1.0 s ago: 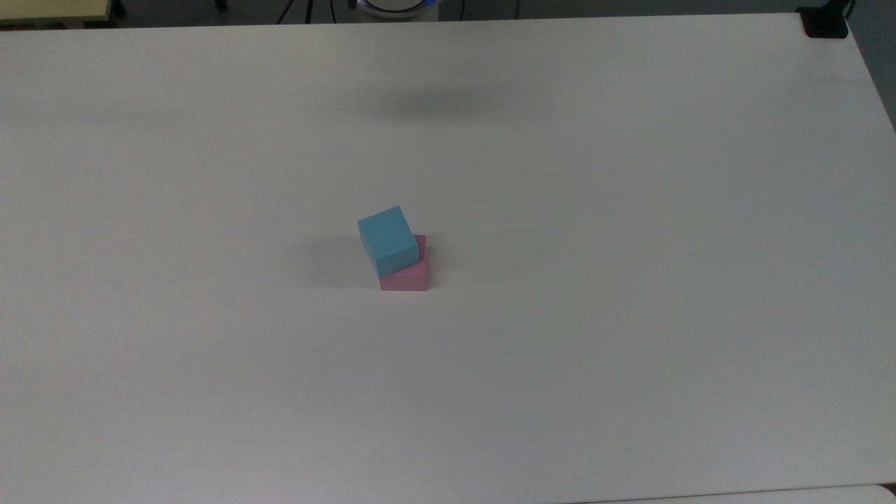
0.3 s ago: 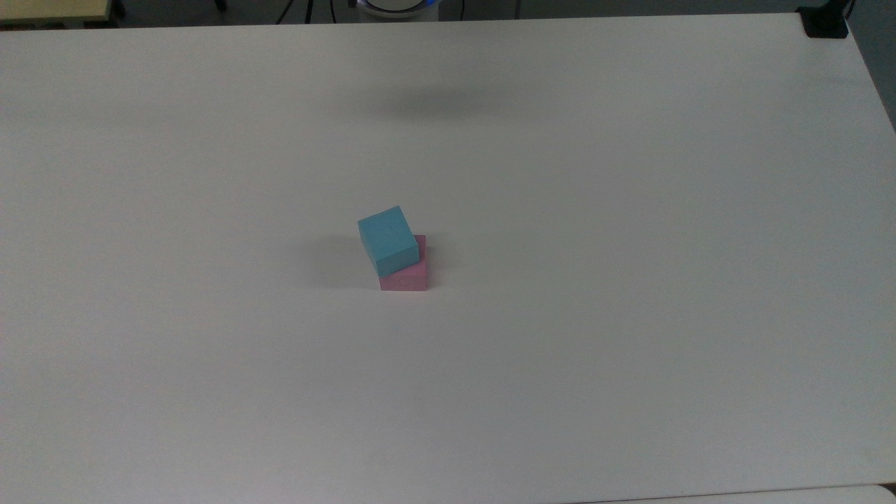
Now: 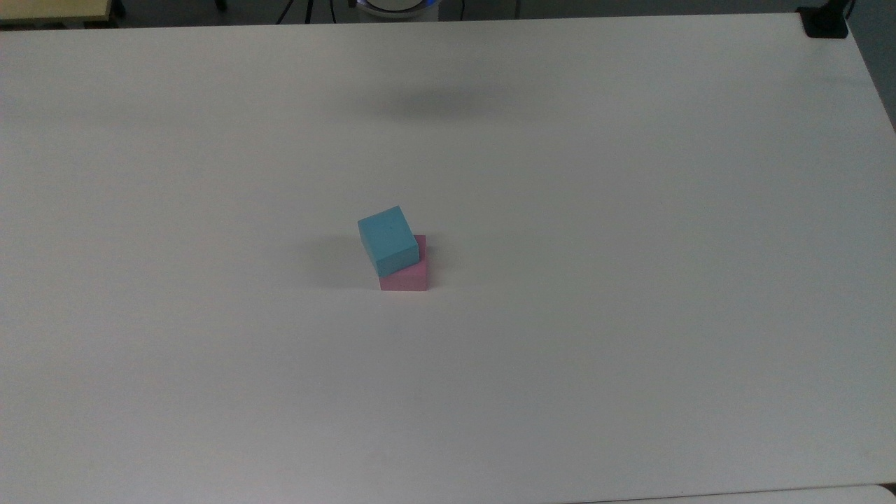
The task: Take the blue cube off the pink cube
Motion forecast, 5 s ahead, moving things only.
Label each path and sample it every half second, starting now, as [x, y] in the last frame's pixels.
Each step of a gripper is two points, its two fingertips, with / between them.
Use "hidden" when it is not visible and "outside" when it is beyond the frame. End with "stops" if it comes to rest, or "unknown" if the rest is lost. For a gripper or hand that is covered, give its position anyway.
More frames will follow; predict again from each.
black robot gripper: outside [266, 6]/[354, 6] [272, 38]/[355, 26] [313, 125]/[390, 107] [341, 180]/[416, 167] [353, 221]/[427, 211] [356, 237]/[428, 228] [365, 244]/[424, 237] [358, 244]/[415, 238] [338, 219]/[401, 214] [346, 221]/[417, 213]

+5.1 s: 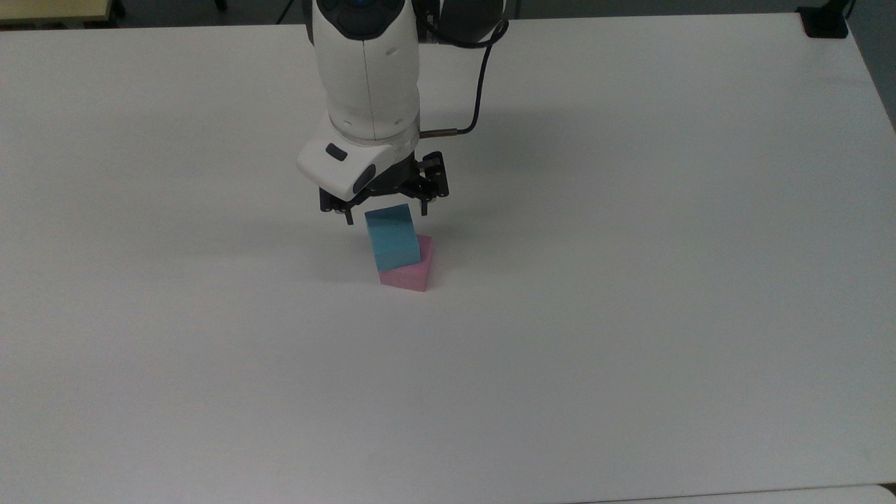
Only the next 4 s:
blue cube: [393, 238] [393, 238] [399, 235] [331, 173] [194, 128] [224, 185] [234, 192] stops
black robot gripper: [350, 224]/[424, 216] [365, 237]/[428, 230] [373, 237]/[422, 231] [305, 176]/[354, 170] [166, 126]/[218, 128] [196, 179]/[244, 182] [197, 185]/[258, 185] [176, 137]/[251, 140] outside

